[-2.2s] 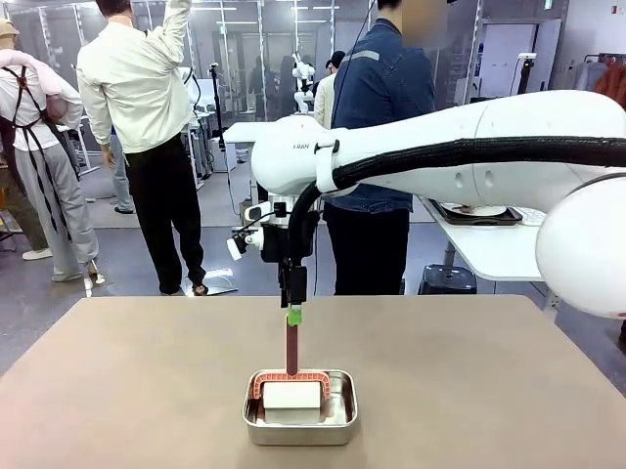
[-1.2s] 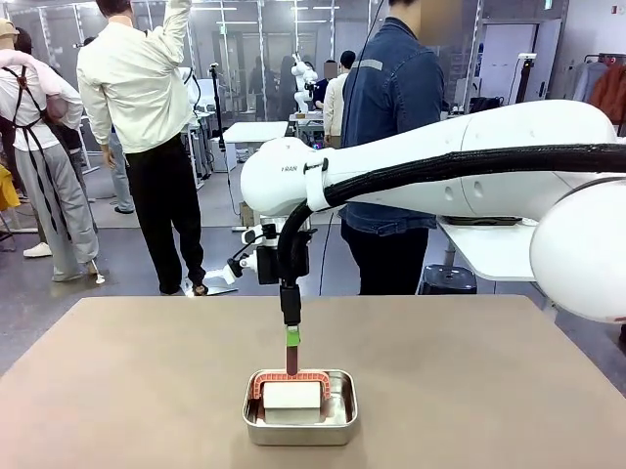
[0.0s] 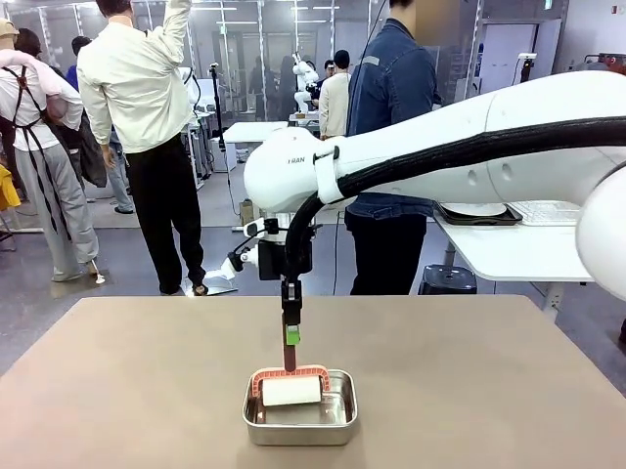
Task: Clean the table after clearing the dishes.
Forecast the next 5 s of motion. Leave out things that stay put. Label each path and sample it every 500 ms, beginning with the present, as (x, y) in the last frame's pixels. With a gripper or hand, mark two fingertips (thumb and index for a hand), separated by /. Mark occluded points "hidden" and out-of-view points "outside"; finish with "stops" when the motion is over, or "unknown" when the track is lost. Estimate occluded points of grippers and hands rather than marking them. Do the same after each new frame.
pink lint roller: (291, 373) (309, 347) (354, 302) (386, 318) (382, 314) (386, 322) (388, 331) (390, 338) (398, 348) (430, 351) (481, 351)
gray dishcloth: hidden hidden (507, 129) hidden hidden hidden hidden hidden (466, 152) (461, 155) (453, 157)
human hand on the left: outside outside (500, 136)/(505, 142) outside (494, 178)/(496, 186) outside outside outside (460, 146)/(462, 153) (466, 146)/(468, 152) (492, 143)/(495, 149)
robot's right gripper: (292, 340)/(292, 344) (311, 313)/(310, 318) (369, 269)/(362, 272) (404, 289)/(395, 291) (401, 286)/(392, 287) (412, 295)/(404, 293) (407, 317)/(399, 313) (413, 321)/(405, 317) (420, 338)/(412, 333) (451, 340)/(443, 334) (517, 336)/(508, 331)

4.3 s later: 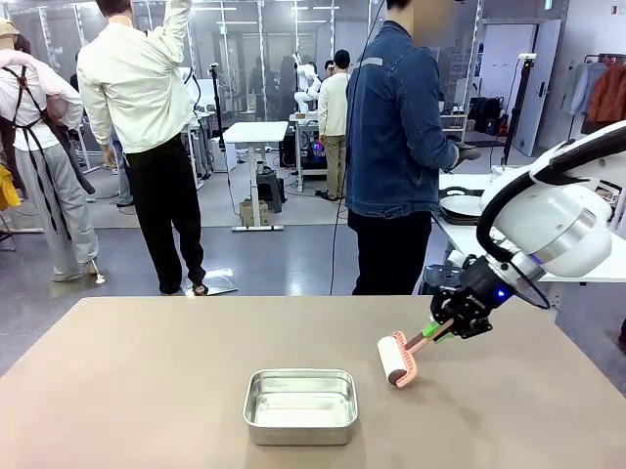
pink lint roller: (410, 352) (461, 351) (512, 350) (529, 343) (527, 330) (526, 326) (526, 327) (520, 323) (442, 339) (365, 354) (301, 366)
white plate: (473, 205) (473, 205) (473, 205) (473, 205) (473, 205) (473, 204) (459, 197) (453, 178) hidden hidden hidden
gray dishcloth: (465, 153) (456, 156) (448, 159) (447, 163) (448, 156) (451, 153) (454, 154) (472, 166) hidden hidden hidden
human hand on the left: (456, 147)/(458, 153) (481, 144)/(484, 151) (507, 142)/(511, 148) (509, 151)/(513, 157) (486, 190)/(493, 193) (478, 208)/(484, 213) (475, 196)/(479, 202) (457, 171)/(460, 179) outside outside outside
robot's right gripper: (435, 340)/(427, 335) (489, 337)/(481, 332) (547, 333)/(536, 329) (555, 330)/(545, 326) (551, 299)/(541, 297) (551, 308)/(541, 306) (550, 307)/(541, 305) (542, 302)/(533, 301) (433, 287)/(428, 292) (335, 305)/(332, 313) (306, 331)/(304, 339)

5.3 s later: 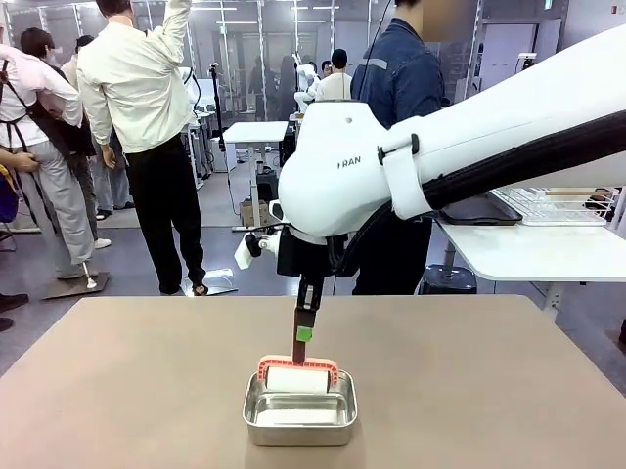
pink lint roller: (298, 363) (304, 372) (305, 376) stops
mannequin wearing an apron: (35, 147) (27, 157) (22, 164) stops
human hand on the left: outside outside outside outside outside (428, 234)/(416, 239) (423, 235)/(408, 242) (415, 233)/(403, 239) (367, 240)/(361, 248) (262, 265)/(258, 275) (260, 269)/(256, 274)
human hand on the right: outside outside outside outside outside outside outside outside outside (377, 249)/(380, 255) (362, 272)/(366, 278)
robot's right gripper: (304, 330)/(302, 338) (311, 343)/(309, 350) (314, 338)/(309, 356) (317, 323)/(310, 348) (319, 316)/(310, 346) (319, 316)/(310, 346) (319, 316)/(310, 346) (328, 304)/(315, 326) (388, 294)/(376, 284) (520, 324)/(522, 294) outside

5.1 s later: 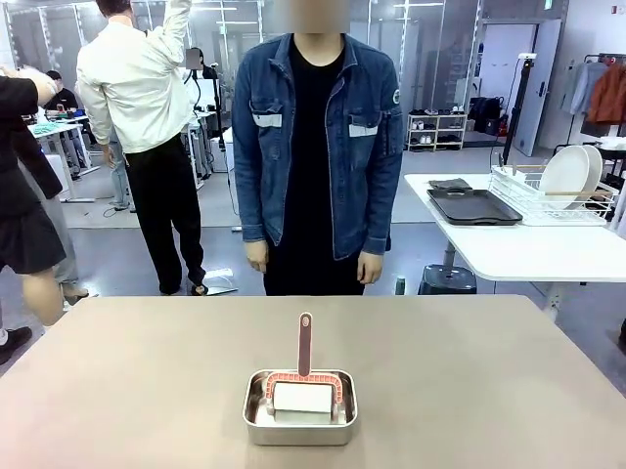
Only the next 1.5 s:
human hand on the left: (264, 269)/(260, 273) (268, 278)/(264, 284) (262, 286)/(258, 293) (246, 289)/(241, 297)
human hand on the right: (359, 278)/(363, 283) (375, 285)/(379, 292) (375, 291)/(380, 297) (357, 291)/(362, 298)

